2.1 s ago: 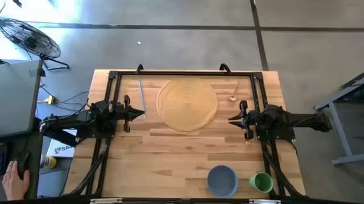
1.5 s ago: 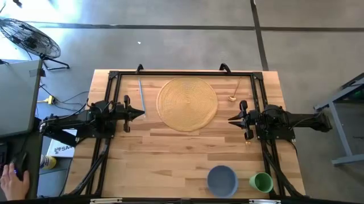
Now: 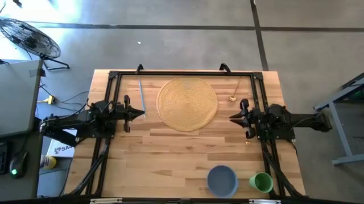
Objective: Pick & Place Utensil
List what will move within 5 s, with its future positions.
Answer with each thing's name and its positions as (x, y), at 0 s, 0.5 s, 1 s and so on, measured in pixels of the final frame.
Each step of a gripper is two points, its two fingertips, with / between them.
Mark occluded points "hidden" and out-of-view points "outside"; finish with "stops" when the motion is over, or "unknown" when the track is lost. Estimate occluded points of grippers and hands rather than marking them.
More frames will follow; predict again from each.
robot's right gripper: (230, 119)/(230, 117) (229, 116)/(229, 115) (217, 126)/(217, 126) (210, 141)/(210, 141) (219, 159)/(219, 159) (222, 163)/(224, 159) (221, 167)/(222, 162) (221, 170)/(221, 164) (219, 169)/(219, 163) (220, 169)/(220, 166) (219, 168)/(219, 168)

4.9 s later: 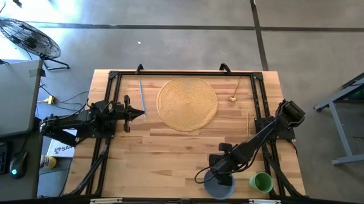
blue bowl: (220, 183) (217, 183) (206, 164) (188, 132) (188, 104) (188, 98) stops
robot's right gripper: (219, 168)/(219, 167) (219, 168)/(219, 168) (210, 156)/(210, 155) (197, 126)/(197, 126) (200, 100)/(200, 100) (200, 99)/(200, 99) (200, 98)/(201, 99) (200, 96)/(203, 96) (224, 89)/(227, 89) (231, 102)/(235, 100) (228, 101)/(232, 98)

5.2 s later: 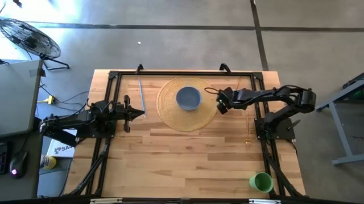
gold spoon: (234, 93) (235, 93) (236, 94) (232, 108) (232, 123) (233, 126) (233, 128) stops
robot's right gripper: (229, 101)/(232, 99) (228, 99)/(229, 98) (229, 100)/(229, 100) (227, 119)/(227, 119) (233, 140)/(233, 139) (233, 141)/(233, 140) (231, 141)/(234, 139) (232, 129)/(235, 127) (230, 128)/(234, 128) (232, 130)/(233, 129) (230, 130)/(231, 130)

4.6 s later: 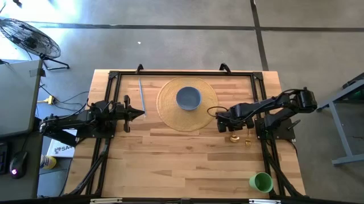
gold spoon: (234, 130) (233, 130) (232, 130) (221, 117) (204, 102) (186, 91) (183, 92) (186, 95) (185, 96) stops
robot's right gripper: (232, 130)/(233, 130) (230, 129)/(231, 129) (231, 129)/(232, 129) (221, 114)/(221, 114) (199, 101)/(199, 101) (186, 87)/(187, 87) (182, 90)/(183, 90) (186, 94)/(186, 94) (184, 91)/(184, 91) (183, 93)/(183, 93) (181, 95)/(181, 95)

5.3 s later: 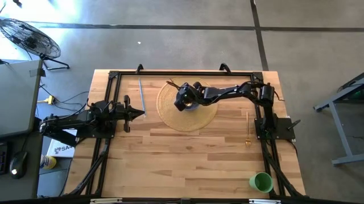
robot's right gripper: (181, 95)/(181, 95) (181, 96)/(182, 96) (181, 97)/(182, 96) (181, 97)/(182, 96) (189, 96)/(191, 93) (229, 120)/(232, 118) (245, 134)/(248, 132) (247, 135)/(249, 133) (245, 133)/(248, 132) (246, 132)/(249, 131) (240, 134)/(243, 133)

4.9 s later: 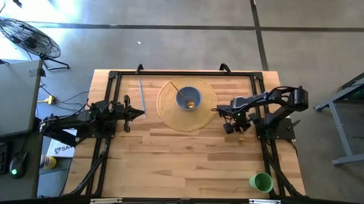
gold fork: (242, 130) (237, 132) (236, 136) (230, 137) (230, 137) (225, 130) (215, 116) (206, 103) (197, 99) (188, 94) (183, 92)
robot's right gripper: (240, 133)/(243, 132) (236, 138)/(239, 137) (236, 140)/(236, 140) (228, 139)/(231, 137) (227, 136)/(229, 135) (228, 136)/(229, 136) (226, 127)/(226, 127) (205, 108)/(205, 108) (185, 87)/(185, 87) (183, 92)/(183, 92) (183, 94)/(183, 94)

